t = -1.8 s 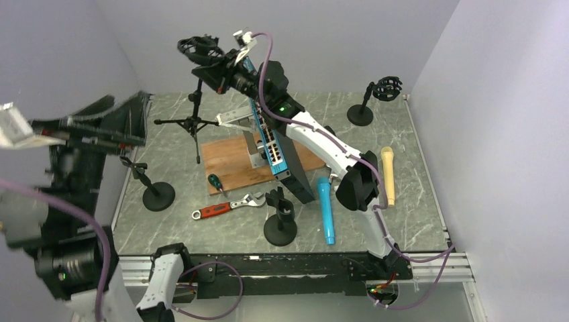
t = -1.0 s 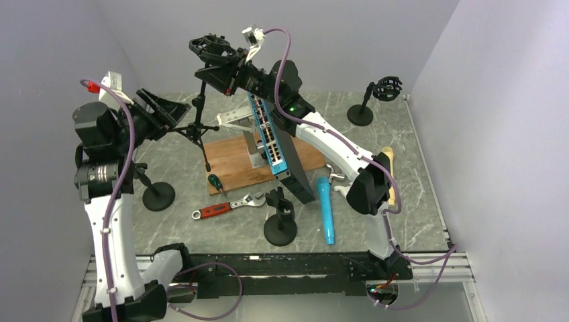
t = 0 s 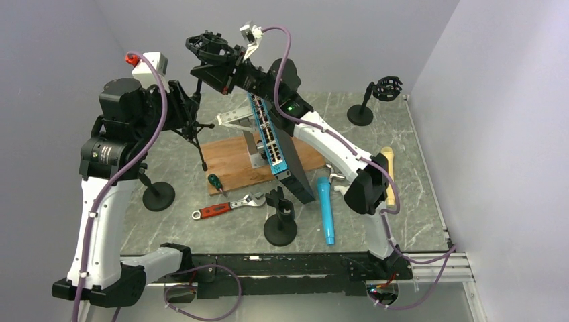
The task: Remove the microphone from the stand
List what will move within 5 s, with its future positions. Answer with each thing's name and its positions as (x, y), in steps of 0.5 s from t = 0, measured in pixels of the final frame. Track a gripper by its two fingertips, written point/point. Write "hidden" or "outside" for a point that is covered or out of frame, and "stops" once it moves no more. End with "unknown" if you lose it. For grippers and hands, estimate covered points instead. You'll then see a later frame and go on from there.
black tripod microphone stand with shock mount: (197, 95) (196, 98) (192, 100) (188, 105) (193, 106) (191, 108) (195, 104) stops
robot's left gripper: (184, 105)/(198, 105) (187, 101)/(196, 101) (184, 103)/(190, 103) (179, 114)/(182, 110) (190, 110)/(187, 105) (192, 118)/(186, 94) (144, 108)/(173, 106) (182, 112)/(206, 112) (178, 111)/(193, 110) (187, 110)/(195, 109) (192, 108)/(193, 108)
robot's right gripper: (192, 70)/(192, 70) (190, 73)/(190, 72) (186, 75)/(186, 75) (179, 84)/(180, 83) (184, 80)/(185, 79) (182, 86)/(183, 85) (186, 84)/(187, 82) (186, 80)/(186, 79) stops

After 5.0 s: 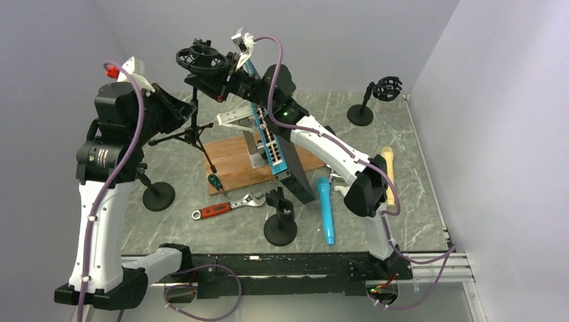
black tripod microphone stand with shock mount: (195, 101) (194, 103) (193, 105) (192, 106) (188, 114) (186, 123) (189, 129) (192, 132) (194, 131) (179, 133) (176, 125)
robot's left gripper: (192, 108)/(193, 108) (192, 115)/(193, 108) (161, 122)/(170, 111) (196, 94)/(192, 87) (200, 97)/(191, 85) (196, 109)/(190, 89) (182, 116)/(179, 96) (177, 118)/(174, 98) (176, 118)/(175, 105) (170, 116)/(170, 104) (167, 106)/(167, 91)
robot's right gripper: (185, 79)/(186, 78) (184, 80)/(185, 79) (185, 83)/(186, 82) (184, 81)/(184, 80) (178, 92)/(179, 91) (171, 106)/(172, 104) (175, 114)/(176, 112) (178, 115)/(179, 114) (180, 114)/(181, 113) (175, 121)/(188, 97) (203, 129)/(220, 102)

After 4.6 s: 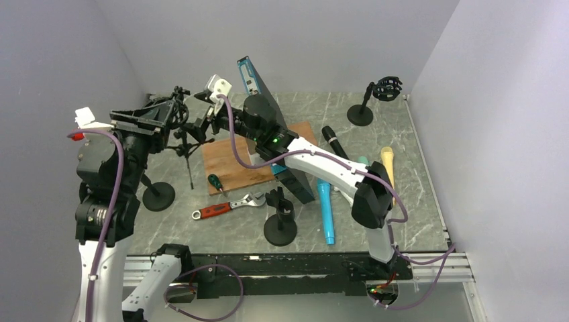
black tripod microphone stand with shock mount: (180, 131) (175, 123) (170, 115) (168, 87) (168, 82) (167, 92) stops
robot's left gripper: (170, 114)/(171, 101) (166, 101)/(166, 87) (160, 79)/(158, 67) (151, 43)/(147, 33) (156, 63)/(151, 55) (153, 84)/(144, 69) (154, 92)/(150, 72) (143, 72)/(150, 53) (140, 57)/(153, 41) (148, 62)/(164, 46) (156, 61)/(172, 47)
robot's right gripper: (178, 125)/(193, 98) (216, 122)/(235, 94) (257, 131)/(279, 103) (274, 143)/(296, 118) (273, 147)/(295, 123) (272, 151)/(294, 129) (273, 154)/(294, 133) (273, 154)/(294, 132) (275, 154)/(297, 132) stops

